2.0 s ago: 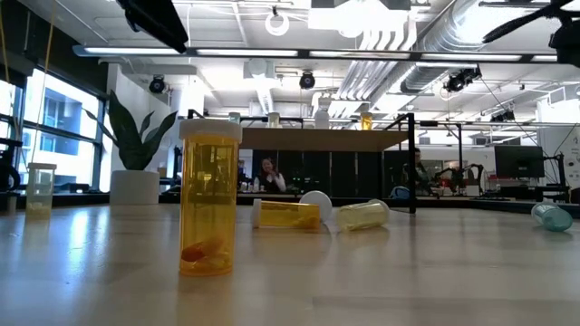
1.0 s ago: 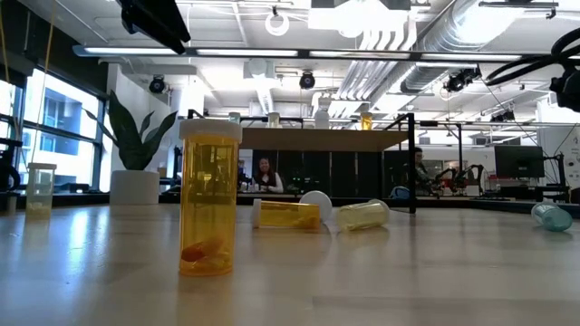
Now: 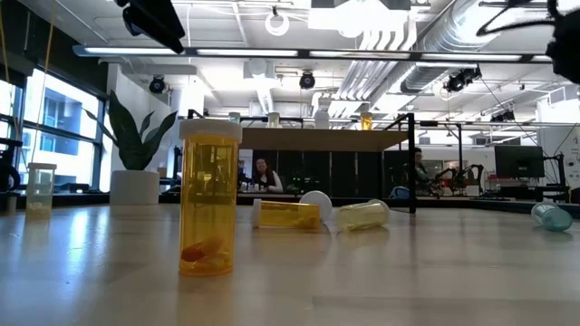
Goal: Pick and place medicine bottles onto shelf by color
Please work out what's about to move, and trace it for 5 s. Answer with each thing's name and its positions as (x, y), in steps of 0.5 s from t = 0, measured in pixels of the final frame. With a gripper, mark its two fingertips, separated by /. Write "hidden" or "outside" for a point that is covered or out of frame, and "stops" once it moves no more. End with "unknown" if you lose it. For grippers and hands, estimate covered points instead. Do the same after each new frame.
white medicine bottle: hidden (536, 114) (423, 69) (358, 14) (336, 1) (337, 2) (337, 2) (338, 3) (338, 5) (337, 15) (326, 27)
robot's left gripper: (181, 52)/(182, 38) (183, 51)/(176, 32) (202, 27)/(192, 0) outside outside (344, 12)/outside (341, 18)/outside (342, 15)/outside (341, 17)/outside (336, 33)/(342, 16) (316, 48)/(326, 41)
robot's right gripper: outside (517, 106)/(540, 120) (410, 61)/(426, 77) outside/(365, 18) outside outside outside outside outside/(346, 11) outside/(345, 16) outside/(339, 17)

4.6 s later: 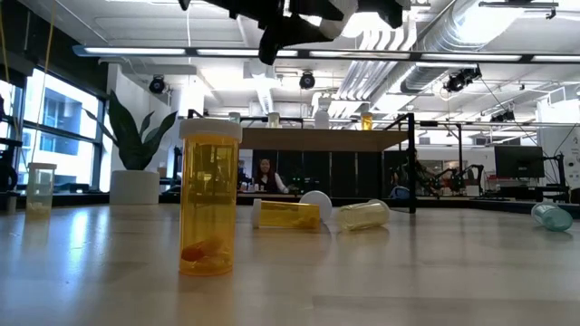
white medicine bottle: (336, 17) (323, 30) (313, 40) (313, 42) (313, 42) (313, 42) (319, 48) (333, 58) (338, 81) (324, 109) (324, 114)
robot's left gripper: (334, 35)/(341, 20) (313, 47)/(323, 41) (309, 52)/(318, 48) (308, 55)/(316, 51) (307, 55)/(316, 51) (307, 55)/(316, 51) (304, 67)/(316, 62) (286, 51)/(299, 44) (257, 18)/(269, 11) (245, 20)/(256, 15) (244, 24)/(255, 19)
robot's right gripper: outside/(342, 13) outside/(339, 18) outside/(329, 16) (306, 20)/(316, 39) (306, 27)/(315, 42) (308, 30)/(315, 41) (311, 35)/(317, 45) (332, 42)/(339, 49) (329, 75)/(337, 80) (318, 100)/(328, 104) (318, 108)/(328, 111)

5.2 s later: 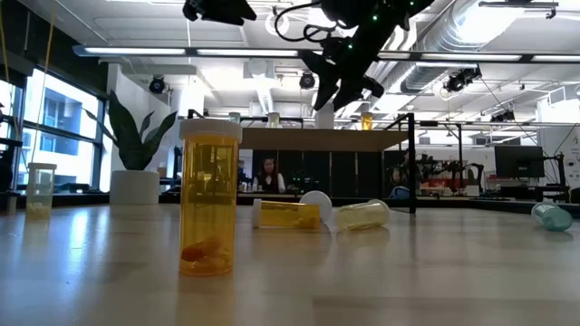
robot's left gripper: (244, 24)/(255, 19) (244, 24)/(255, 19) (244, 24)/(255, 19) (244, 24)/(255, 19) (235, 21)/(246, 19) (207, 38)/(216, 26) (136, 87)/(147, 76) (82, 128)/(102, 120) (52, 143)/(75, 140) (38, 161)/(65, 166) (30, 170)/(57, 178)
robot's right gripper: (317, 110)/(327, 113) (317, 110)/(326, 113) (315, 111)/(324, 114) (313, 109)/(326, 113) (316, 93)/(329, 98) (324, 69)/(335, 75) (324, 66)/(334, 73) (325, 68)/(335, 74) (327, 70)/(337, 77) stops

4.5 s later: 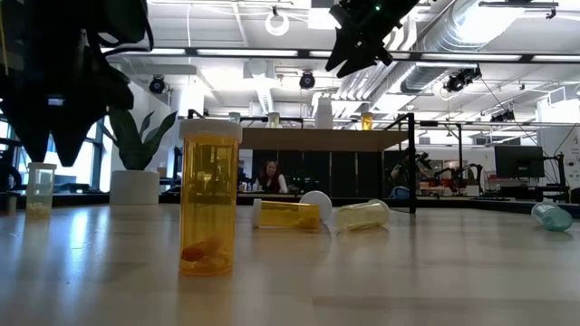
pale yellow pill bottle: (40, 191) (43, 187) (47, 183) (50, 178) (160, 105) (219, 60) (221, 48) (239, 74) (258, 94) (273, 111) (272, 113)
robot's left gripper: (38, 161)/(65, 166) (30, 170)/(57, 178) (32, 172)/(49, 177) (44, 162)/(56, 164) (160, 93)/(168, 88) (212, 55)/(217, 50) (214, 44)/(219, 41) (234, 69)/(239, 66) (255, 97)/(259, 95) (267, 103)/(271, 102) (265, 106)/(268, 105)
robot's right gripper: (328, 71)/(338, 77) (328, 72)/(339, 78) (329, 73)/(339, 79) (331, 75)/(341, 80) (333, 77)/(343, 83) (337, 79)/(348, 84) (336, 78)/(350, 85) (336, 77)/(350, 85) (338, 80)/(352, 87) (341, 83)/(355, 89) (342, 83)/(356, 90)

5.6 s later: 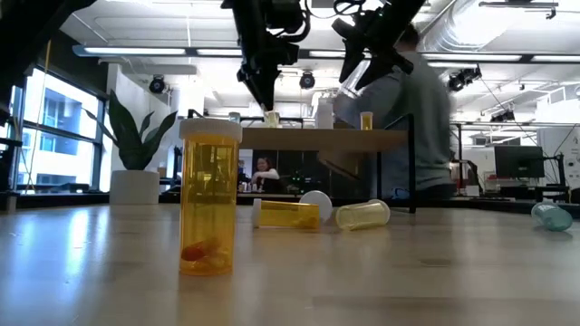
robot's left gripper: (265, 110)/(268, 110) (266, 110)/(270, 110) (268, 109)/(272, 108) (268, 91)/(272, 90) (256, 69)/(259, 66) (252, 56)/(254, 49) (228, 62)/(230, 53) (213, 42)/(213, 27) (187, 3)/outside outside outside
robot's right gripper: (342, 83)/(356, 90) (342, 83)/(356, 90) (342, 83)/(356, 90) (342, 83)/(356, 90) (338, 81)/(352, 89) (333, 73)/(346, 82) (325, 56)/(336, 70) (331, 15)/(336, 39) outside outside outside/(238, 15)

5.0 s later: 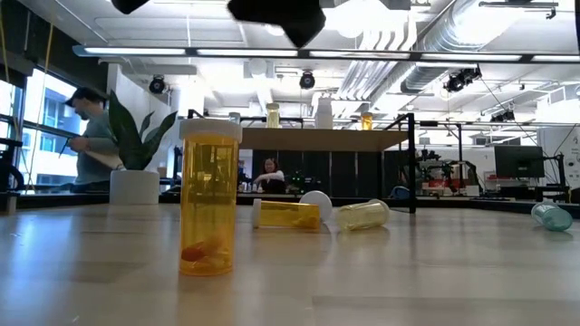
amber pill bottle: (209, 197) (209, 197) (209, 197) (223, 179) (236, 162) (247, 143) (252, 121) (257, 99) (289, 59) (348, 35) (402, 41)
robot's left gripper: outside outside outside outside outside (162, 22)/(158, 4) (181, 46)/(183, 41) (184, 55)/(187, 56) (192, 60)/(195, 61) (200, 56)/(206, 57) (196, 59)/(202, 61)
robot's right gripper: outside/(238, 15) (222, 61)/(200, 100) (221, 124)/(195, 151) (212, 133)/(198, 148) (220, 132)/(213, 147) (240, 114)/(242, 123) (232, 127)/(241, 135) (248, 93)/(257, 99) (281, 39)/(289, 46) (351, 12)/(358, 16) (396, 31)/(402, 33)

